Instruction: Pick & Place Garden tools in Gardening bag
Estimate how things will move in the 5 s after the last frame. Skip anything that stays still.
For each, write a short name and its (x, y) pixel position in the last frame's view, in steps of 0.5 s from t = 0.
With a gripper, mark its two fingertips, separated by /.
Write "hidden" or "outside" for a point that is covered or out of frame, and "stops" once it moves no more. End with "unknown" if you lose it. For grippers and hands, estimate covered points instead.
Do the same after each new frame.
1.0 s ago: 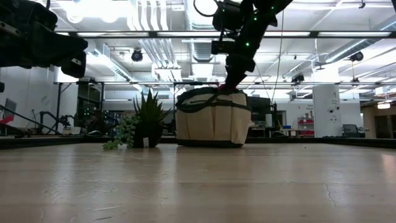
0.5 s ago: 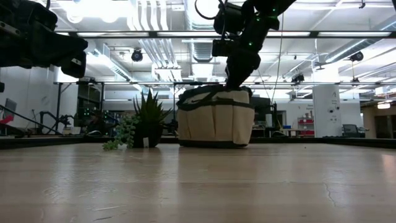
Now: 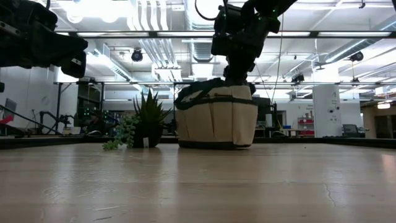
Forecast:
right gripper: (226, 97)/(239, 98) (212, 75)/(239, 63) (231, 48)/(252, 37) (249, 20)/(264, 12) (274, 5)/(283, 11) (295, 10)/(307, 33) (314, 18)/(327, 51) (323, 32)/(333, 64) (316, 59)/(331, 82) (316, 59)/(332, 85) (316, 59)/(332, 85)

